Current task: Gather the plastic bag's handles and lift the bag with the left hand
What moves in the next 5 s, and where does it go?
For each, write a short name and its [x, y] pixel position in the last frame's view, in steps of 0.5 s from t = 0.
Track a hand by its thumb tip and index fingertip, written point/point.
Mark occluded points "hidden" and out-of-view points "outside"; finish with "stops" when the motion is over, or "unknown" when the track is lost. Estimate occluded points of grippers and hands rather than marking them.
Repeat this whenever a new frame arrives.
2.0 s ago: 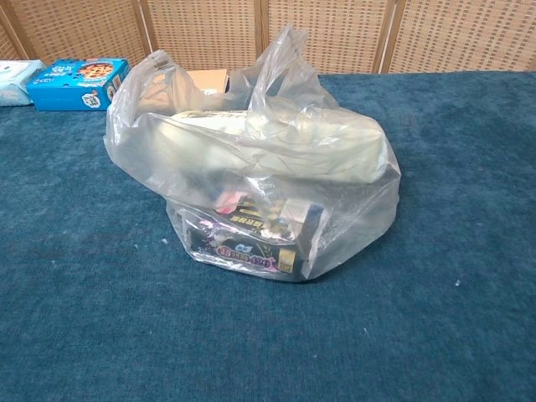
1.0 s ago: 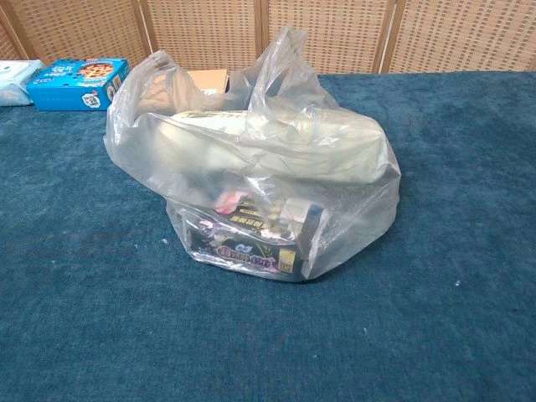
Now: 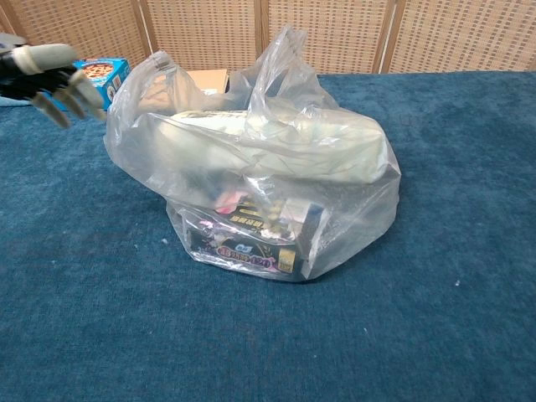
translucent plastic bag: [258, 163] [258, 163] [262, 162] [259, 157] [254, 145] [252, 137] [250, 135] [247, 137] [245, 140] [246, 142] [258, 150]
left hand: [75, 54]/[101, 105] [170, 61]/[183, 116] [197, 22]/[229, 85] [130, 0]/[219, 23] [92, 0]/[173, 4] outside outside outside outside outside outside

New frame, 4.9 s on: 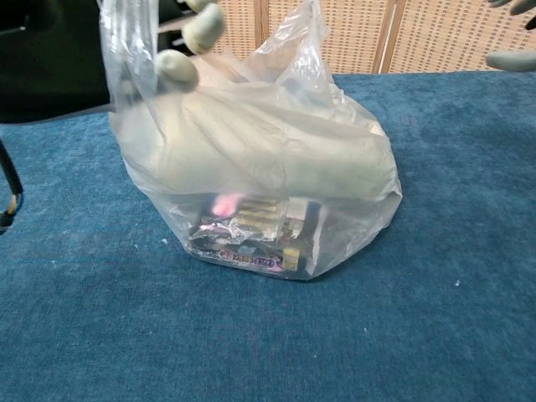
translucent plastic bag: [256, 148] [267, 156] [272, 158] [267, 155] [265, 152] [266, 152] [267, 150] [267, 146] [268, 141] stops
right hand: [489, 59]/[489, 1] [448, 75]/[448, 16] [429, 84]/[427, 26] [417, 81]/[416, 26] [384, 76]/[384, 20] [347, 70]/[348, 14] [327, 49]/[330, 3] [324, 13]/[330, 0] outside [360, 0]/[364, 0] [355, 5]/[358, 0]

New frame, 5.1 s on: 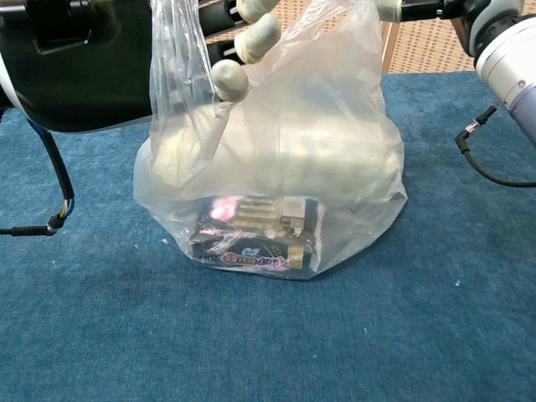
translucent plastic bag: [271, 142] [273, 141] [275, 137] [275, 131] [277, 126] [278, 121] [281, 121] [276, 121] [271, 122] [272, 124] [277, 126]

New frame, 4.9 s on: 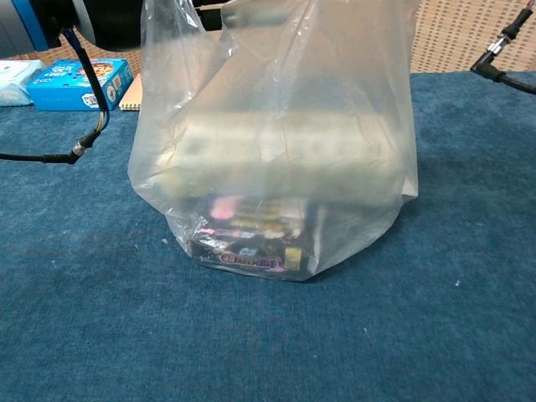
translucent plastic bag: [276, 126] [278, 127] [279, 129] [280, 131] [282, 133] [282, 135] [279, 134] [275, 130] [272, 124] [270, 115] [268, 95]
pale yellow soft pack: [281, 158] [280, 158] [279, 157] [279, 157] [279, 158] [278, 158] [277, 157] [274, 155] [274, 152] [273, 147] [267, 122]
black printed pack: [255, 235] [255, 235] [255, 235] [255, 235] [255, 235] [255, 235] [255, 235] [255, 235] [255, 234] [242, 226] [221, 196]

